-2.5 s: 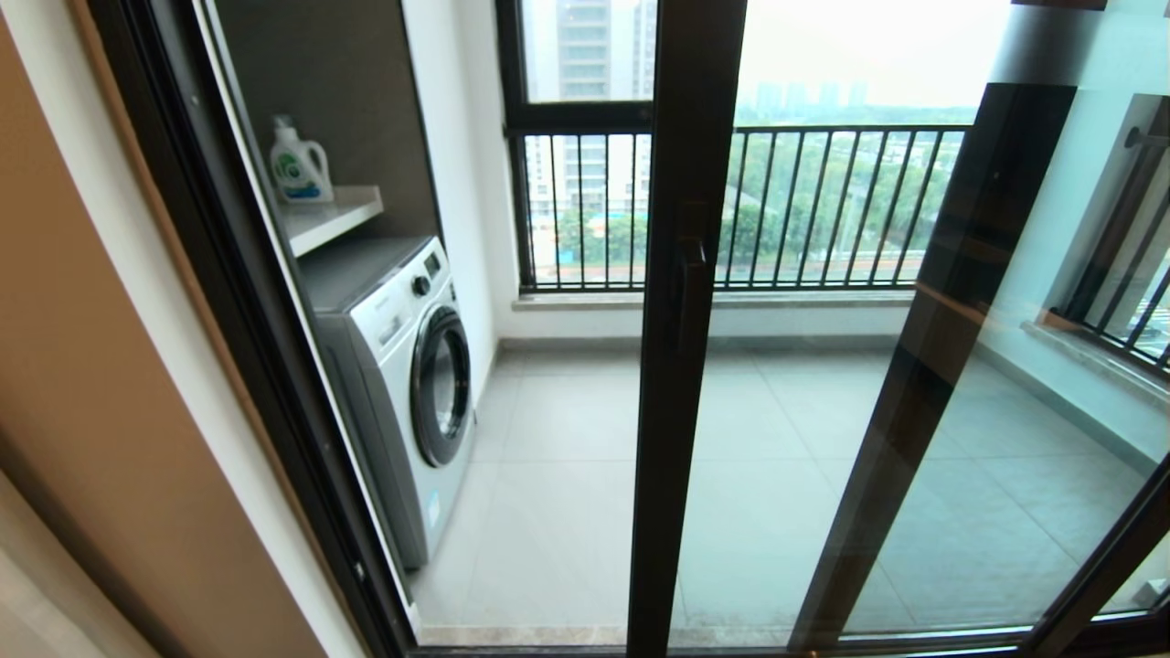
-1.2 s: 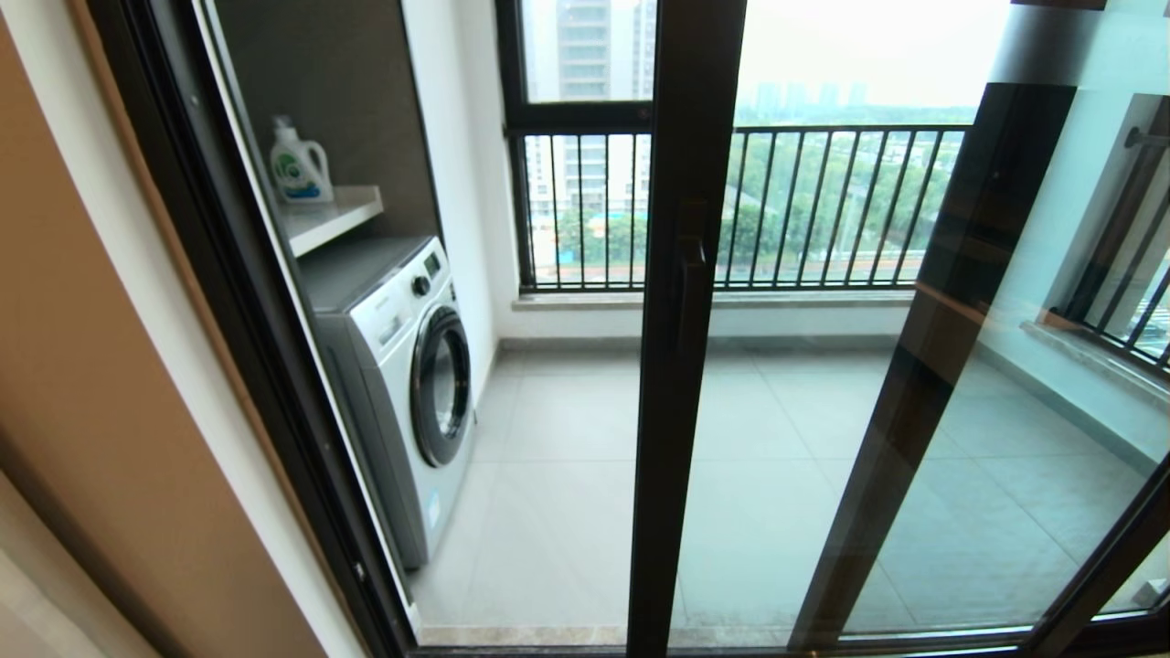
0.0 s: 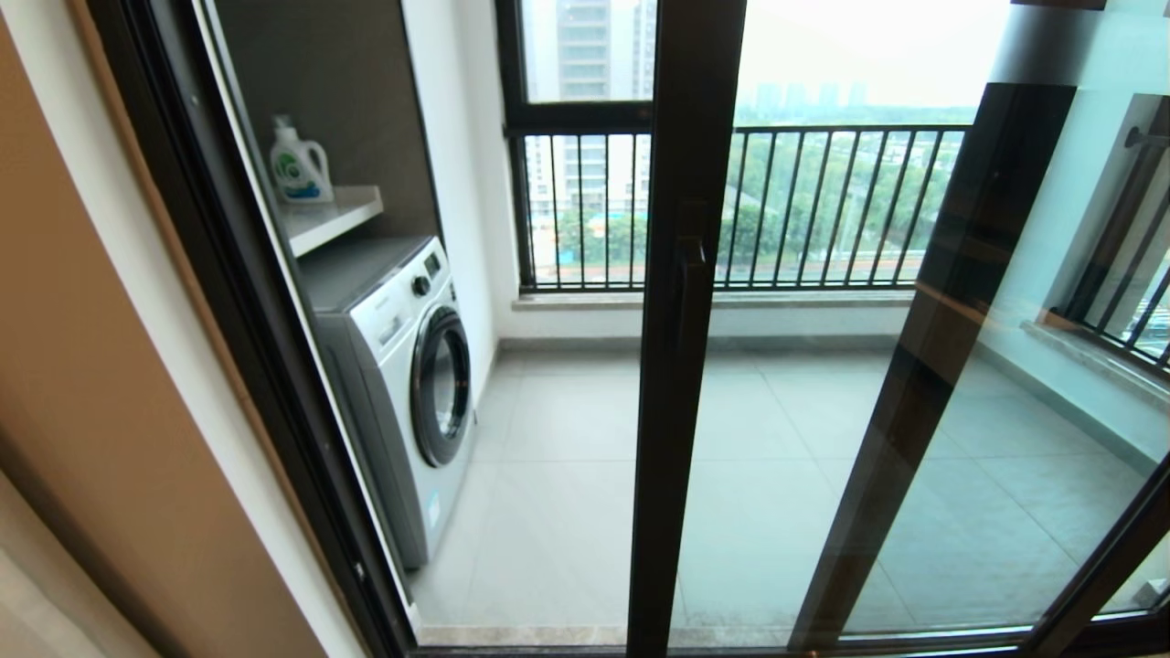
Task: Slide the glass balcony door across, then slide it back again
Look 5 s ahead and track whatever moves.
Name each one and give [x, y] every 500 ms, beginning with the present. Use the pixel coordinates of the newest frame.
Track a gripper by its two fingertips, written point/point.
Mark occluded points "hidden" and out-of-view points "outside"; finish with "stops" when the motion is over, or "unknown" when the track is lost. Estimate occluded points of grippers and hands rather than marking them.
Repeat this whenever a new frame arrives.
robot's right gripper: outside outside outside outside [1069, 389]/[1069, 387] [853, 326]/[855, 325] [683, 281]/[686, 280] [601, 241]/[604, 240] [602, 256]/[604, 255] [621, 255]/[623, 255] [642, 246]/[644, 246]

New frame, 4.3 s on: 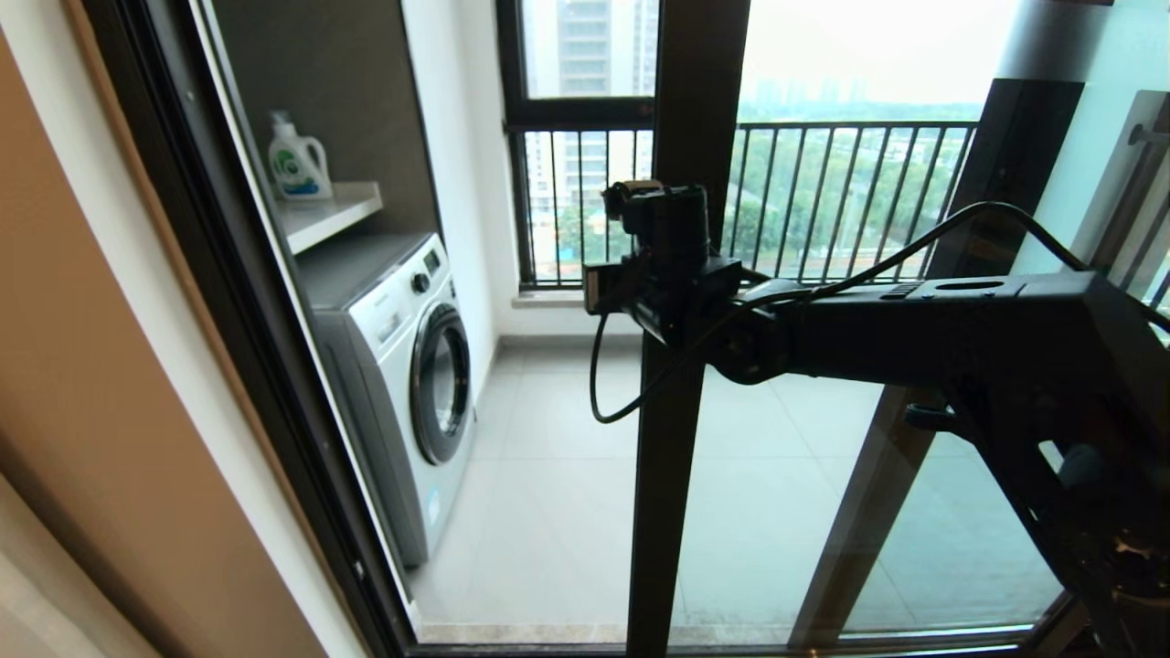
black-framed sliding glass door: [929, 333] [936, 334] [942, 335] [952, 337] [967, 341] [982, 346] [996, 350] [1010, 354] [1023, 358] [1033, 362] [1033, 362]
robot's right gripper: [615, 252]/[618, 251] [634, 249]/[636, 248] [647, 244]/[649, 244] [667, 247]/[669, 247] [692, 249]/[695, 249] [713, 249]/[715, 248] [740, 249]/[743, 249] [767, 248]/[770, 248] [777, 244]/[780, 244] [775, 243]/[778, 243] [805, 243]/[808, 243]

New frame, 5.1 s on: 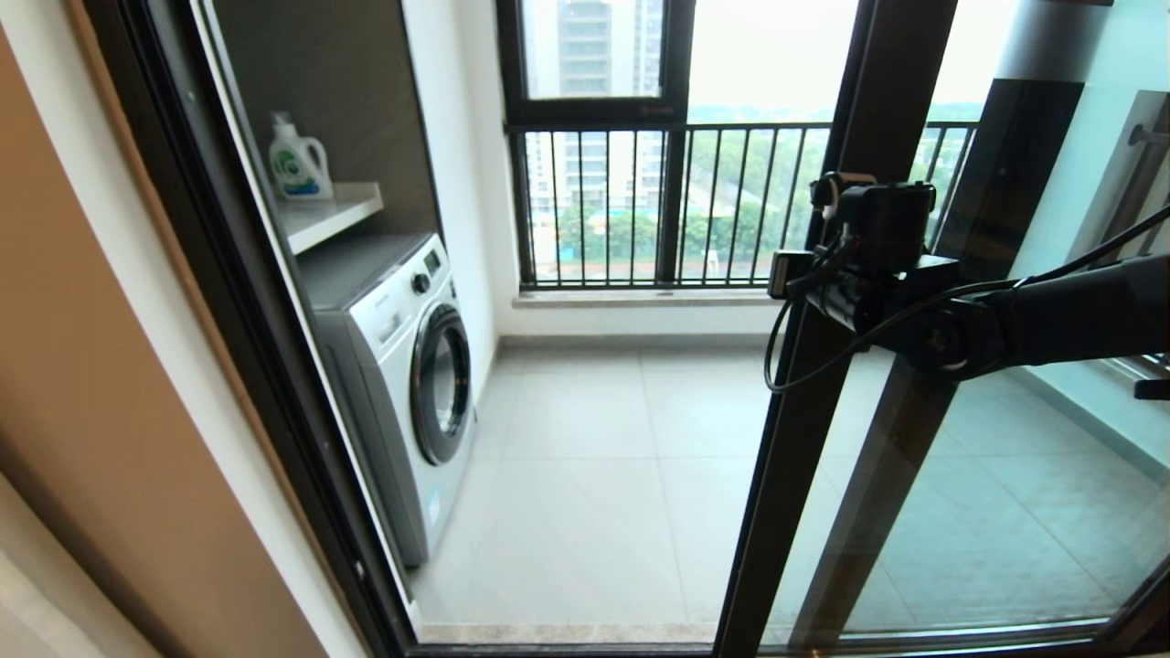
black-framed sliding glass door: [1033, 362] [1041, 364] [1061, 371] [1080, 377] [1090, 380] [1092, 381] [1094, 382] [1100, 384] [1110, 387] stops
robot's right gripper: [809, 244]/[811, 244] [843, 249]/[845, 249] [867, 253]/[870, 253] [885, 253]/[888, 253] [899, 246]/[902, 246] [924, 246]/[927, 246] [937, 248]/[940, 248] [957, 251]/[960, 251] [976, 252]/[979, 253] [975, 252]/[978, 253] [962, 250]/[965, 250]

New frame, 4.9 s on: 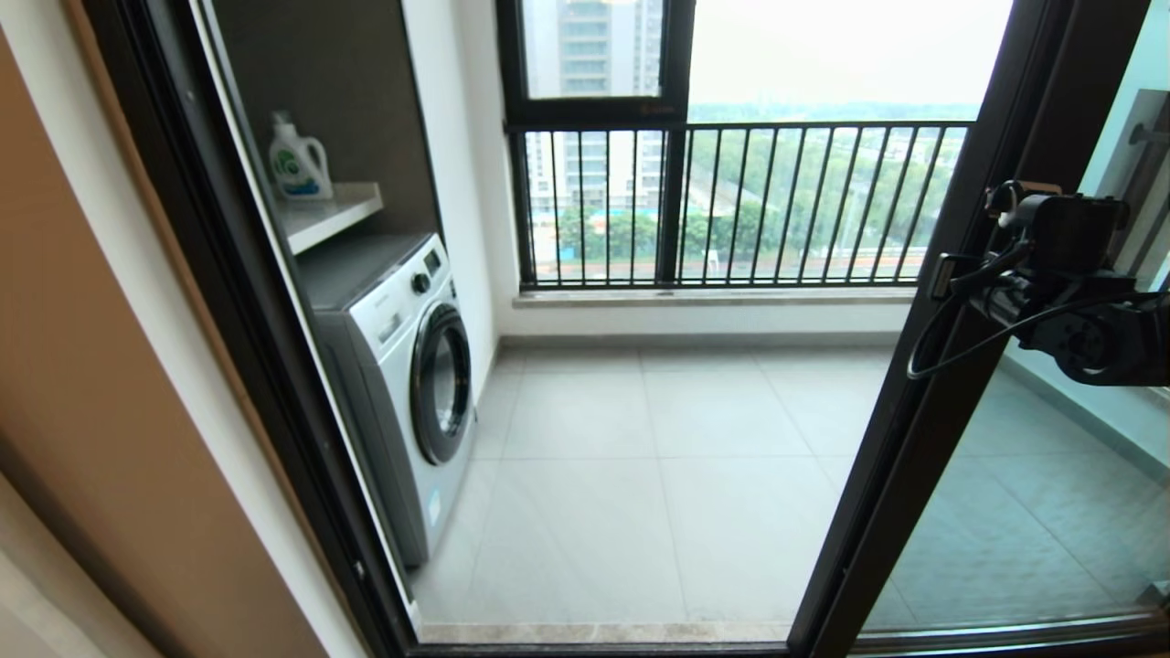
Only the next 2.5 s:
robot's right gripper: [972, 250]/[975, 250] [952, 252]/[955, 252] [1038, 281]/[1042, 281] outside outside outside

